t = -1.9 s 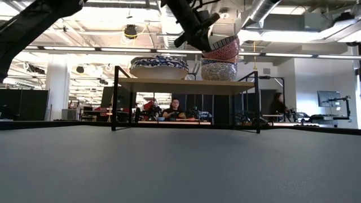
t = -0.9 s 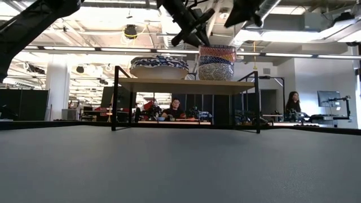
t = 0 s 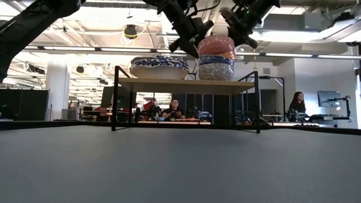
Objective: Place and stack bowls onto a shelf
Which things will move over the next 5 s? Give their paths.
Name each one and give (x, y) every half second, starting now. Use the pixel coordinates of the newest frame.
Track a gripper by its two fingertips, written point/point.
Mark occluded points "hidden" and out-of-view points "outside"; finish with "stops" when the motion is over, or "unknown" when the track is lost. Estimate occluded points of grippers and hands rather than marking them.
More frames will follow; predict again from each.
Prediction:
robot's left gripper: (200, 59)/(206, 56) (203, 47)/(208, 45) (206, 22)/(210, 18) (211, 1)/outside outside outside (115, 23)/(115, 23) (115, 32)/(115, 32) (102, 42)/(102, 42) (88, 41)/(88, 41) (88, 52)/(88, 52)
robot's right gripper: (222, 50)/(223, 51) (229, 35)/(229, 35) (247, 8)/(247, 9) outside outside outside outside (289, 24)/(289, 24) (306, 24)/(306, 24) (301, 31)/(300, 31) (300, 29)/(300, 29)

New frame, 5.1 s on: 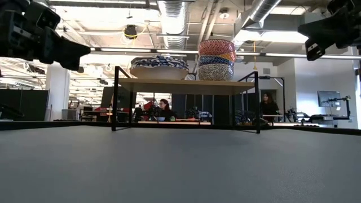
robot's left gripper: (88, 51)/(88, 51) (86, 49)/(86, 49) (83, 44)/(83, 44) (91, 56)/(91, 56) stops
robot's right gripper: (300, 28)/(299, 28) (293, 38)/(293, 38) (297, 45)/(295, 47) stops

